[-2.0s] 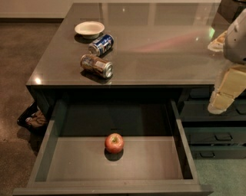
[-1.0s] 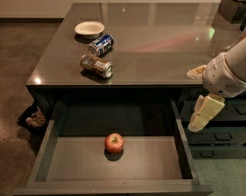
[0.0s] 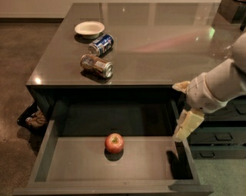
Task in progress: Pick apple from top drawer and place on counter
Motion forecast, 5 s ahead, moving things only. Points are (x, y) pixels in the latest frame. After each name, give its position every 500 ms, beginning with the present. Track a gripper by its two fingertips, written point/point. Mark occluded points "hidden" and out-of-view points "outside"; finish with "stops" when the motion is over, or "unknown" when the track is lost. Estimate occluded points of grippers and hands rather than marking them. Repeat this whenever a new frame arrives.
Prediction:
robot gripper: (173, 87)/(177, 140) (155, 96)/(160, 149) (137, 105)/(142, 158) (126, 115)/(133, 167) (116, 124)/(122, 175) (108, 124)/(114, 173) (105, 124)/(110, 172) (104, 125)/(108, 172) (105, 125)/(109, 171) (108, 124)/(112, 169) (115, 120)/(118, 164)

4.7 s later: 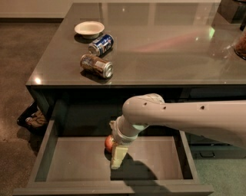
robot gripper: (110, 123)/(115, 167) (118, 119)/(120, 162) (120, 118)/(122, 162) (119, 119)/(121, 164) (118, 120)/(120, 166) (113, 122)/(117, 167) (109, 123)/(113, 169) (107, 132)/(111, 161) (107, 135)/(110, 157) (107, 136)/(110, 158) (106, 129)/(110, 152)

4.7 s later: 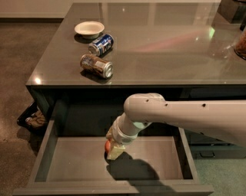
red apple: (114, 147) (114, 136) (114, 126) (114, 118) (114, 117) (111, 107) (109, 85) (115, 54) (127, 40) (136, 39) (145, 43)
robot gripper: (107, 136)/(110, 158) (106, 125)/(110, 149) (105, 114)/(111, 140) (104, 106)/(110, 133) (103, 105)/(110, 132) (100, 95)/(107, 123) (100, 76)/(106, 99) (108, 50)/(112, 68) (119, 36)/(123, 54) (128, 35)/(131, 52) (138, 37)/(139, 55)

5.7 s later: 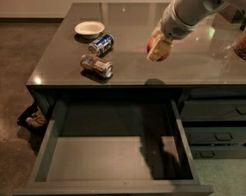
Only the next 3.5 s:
red apple: (159, 49) (159, 49) (155, 55) (152, 62) (152, 62) (152, 62) (153, 61) (154, 60)
robot gripper: (151, 39)/(151, 59) (151, 39)/(151, 59) (149, 45)/(148, 64) (146, 51)/(145, 68) (146, 52)/(145, 69) (146, 52)/(145, 69) (149, 47)/(146, 71) (151, 42)/(146, 73)

